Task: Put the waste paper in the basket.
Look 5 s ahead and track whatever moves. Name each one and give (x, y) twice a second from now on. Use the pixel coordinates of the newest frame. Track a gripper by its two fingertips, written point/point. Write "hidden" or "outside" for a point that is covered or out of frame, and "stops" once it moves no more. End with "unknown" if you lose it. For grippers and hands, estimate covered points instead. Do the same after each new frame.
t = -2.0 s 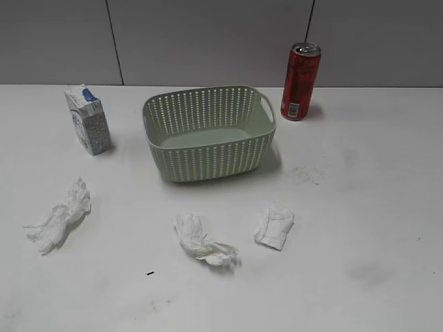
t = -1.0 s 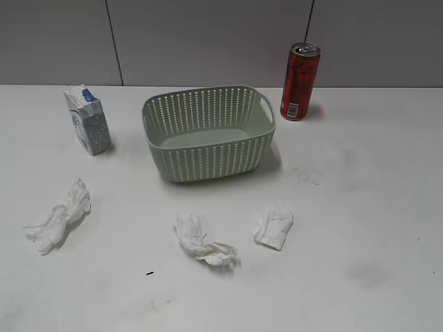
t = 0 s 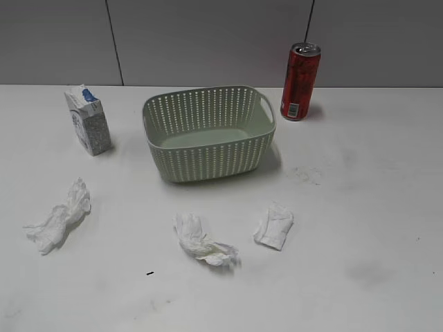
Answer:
long crumpled white tissue: (60, 217) (60, 217) (60, 217) (60, 217) (60, 217) (61, 218) (66, 166) (129, 77) (180, 47) (197, 113) (203, 137)
robot's left gripper: outside outside outside outside/(38, 171) (56, 201)/(87, 217) (61, 222)/(84, 234) (73, 178)/(73, 178) (136, 31)/(136, 31) (200, 68)/(201, 69) (183, 94)/(217, 109) (151, 69)/(187, 81)

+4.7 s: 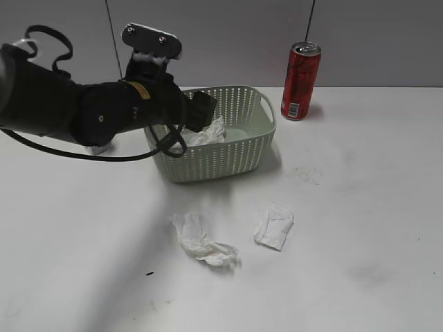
robot's left gripper: (181, 94)/(216, 109) (114, 61)/(150, 72) outside/(5, 122) outside outside stops
robot's right gripper: outside outside outside outside outside outside outside (343, 192)/(374, 182) (214, 234)/(239, 210) (190, 263)/(218, 224) (203, 264)/(221, 235)

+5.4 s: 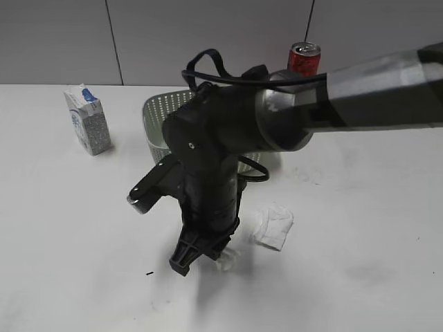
twisted crumpled white tissue: (210, 247) (173, 125) (173, 131) (174, 137) (174, 143) stops
robot's right gripper: (211, 252)/(212, 251) (158, 94)/(158, 93) (179, 75)/(179, 74) (183, 138)/(206, 111) (200, 108)/(228, 80) (244, 84)/(281, 59) (353, 99)/(396, 85) (282, 195)/(316, 178) (264, 249)/(286, 221) (255, 243)/(274, 222) (266, 186)/(266, 186)

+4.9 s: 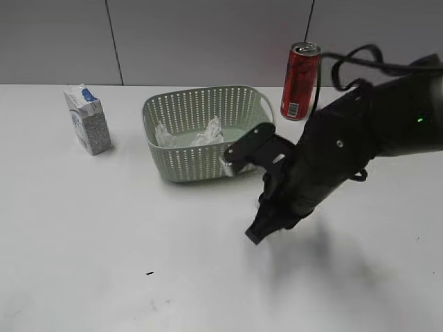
small folded white tissue: hidden (238, 17) hidden (239, 139) (241, 139) stops
robot's right gripper: (267, 216)/(268, 215) outside (239, 56)/(240, 56) (207, 105)/(229, 101) (188, 109)/(222, 104) (293, 88)/(328, 81) (407, 86)/outside outside outside outside unknown

